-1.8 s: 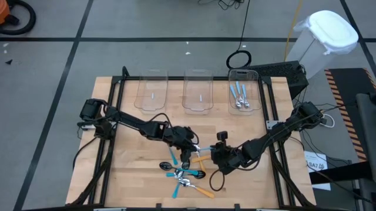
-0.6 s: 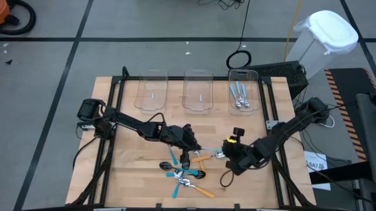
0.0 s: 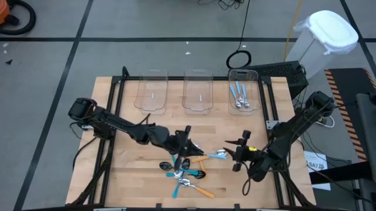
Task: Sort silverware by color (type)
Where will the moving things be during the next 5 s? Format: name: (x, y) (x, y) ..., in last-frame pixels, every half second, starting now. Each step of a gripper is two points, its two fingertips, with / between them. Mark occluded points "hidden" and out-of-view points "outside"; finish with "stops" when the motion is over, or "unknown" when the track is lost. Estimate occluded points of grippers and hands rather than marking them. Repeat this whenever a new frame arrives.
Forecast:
spoon with light blue handle: (210, 155) (213, 156) (216, 155) (220, 155) (221, 154) (227, 155) (233, 132) (242, 101) (243, 88) (240, 81) (238, 82)
robot's left gripper: (204, 153)/(204, 154) (207, 154)/(207, 154) (211, 155)/(211, 155) (214, 156)/(214, 157) (214, 154)/(214, 155) (213, 151)/(214, 164) (199, 150)/(198, 164) (197, 140)/(197, 153) stops
robot's right gripper: (223, 146)/(225, 141) (218, 156)/(219, 149) (219, 159)/(219, 152) (224, 157)/(224, 152) (227, 154)/(227, 153) (233, 156)/(233, 154) (237, 133)/(237, 131) (249, 97)/(250, 96) (249, 86)/(250, 85) (243, 77)/(244, 75) (241, 72)/(242, 71)

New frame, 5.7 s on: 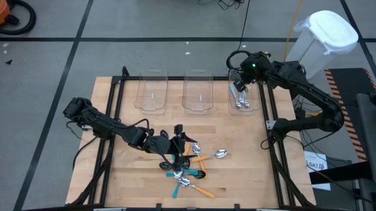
spoon with light blue handle: (237, 83) (234, 85) (233, 89) (233, 93) stops
robot's right gripper: (240, 74)/(241, 73) (238, 77)/(239, 76) (238, 81)/(239, 81) (238, 84)/(239, 84) (237, 85)/(239, 83) (235, 86)/(237, 85) (229, 94)/(231, 92) (225, 112)/(226, 109) (222, 132)/(223, 129) (215, 154)/(215, 151) (213, 157)/(212, 154)

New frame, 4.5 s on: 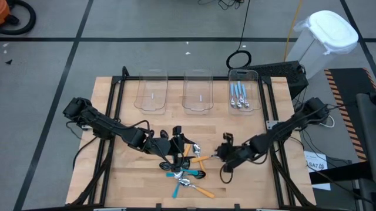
spoon with orange handle: (210, 156) (210, 156) (210, 156) (210, 156) (210, 156) (210, 155) (210, 154) (210, 152) (209, 150) (207, 146) (209, 134)
robot's right gripper: (215, 154)/(215, 151) (213, 157)/(212, 154) (211, 160)/(211, 152) (211, 160)/(210, 152) (211, 157)/(211, 154) (212, 156)/(211, 154) (211, 154)/(211, 153) (208, 154)/(208, 152) (207, 150)/(207, 149) (206, 147)/(206, 145) (208, 135)/(208, 134)

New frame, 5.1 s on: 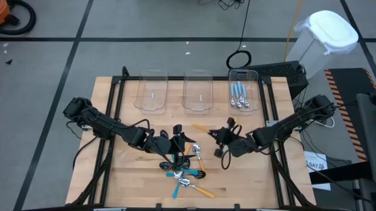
spoon with orange handle: (209, 132) (204, 114) (204, 95) (203, 83) (204, 82) (205, 82) (206, 83) (206, 83) (205, 86) (201, 97) (199, 99)
robot's right gripper: (208, 132)/(209, 131) (204, 114)/(205, 113) (203, 96)/(205, 95) (201, 84)/(203, 84) (204, 81)/(205, 81) (204, 82)/(205, 82) (204, 84)/(206, 83) (205, 84)/(207, 84) (205, 85)/(208, 85) (204, 85)/(208, 84) (199, 99)/(203, 96)

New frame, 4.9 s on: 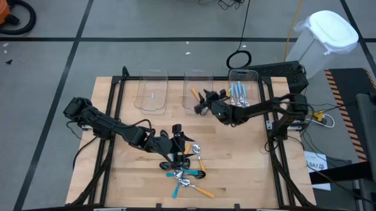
robot's left gripper: (195, 141)/(195, 154) (190, 144)/(190, 157) (186, 150)/(185, 163) (191, 155)/(189, 167) (199, 159)/(195, 168) (202, 162)/(198, 168) (204, 157)/(199, 163) (202, 157)/(197, 161) (199, 160)/(198, 161) (200, 158)/(199, 159) (202, 149)/(201, 151)
robot's right gripper: (199, 93)/(203, 90) (206, 129)/(208, 124) (208, 152)/(208, 146) (210, 159)/(210, 154) (215, 163)/(214, 158) (223, 161)/(223, 156) (226, 164)/(226, 158) (226, 162)/(227, 157) (226, 162)/(227, 157) (227, 159)/(227, 154) (229, 156)/(229, 150)

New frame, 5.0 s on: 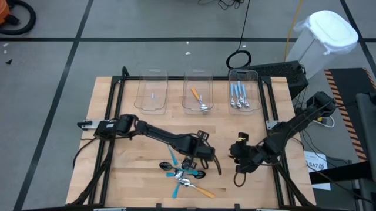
spoon with orange handle: (204, 153) (210, 147) (205, 127) (203, 93) (200, 64) (201, 59) (203, 67) (204, 77) (202, 83) (201, 87) hidden
robot's left gripper: (202, 149)/(201, 151) (204, 143)/(203, 144) (201, 125)/(202, 127) (199, 93)/(200, 95) (195, 68)/(196, 69) (198, 63)/(199, 64) (200, 72)/(201, 72) (201, 81)/(202, 82) (199, 87)/(200, 88) (197, 91)/(201, 92) (201, 106)/(203, 110)

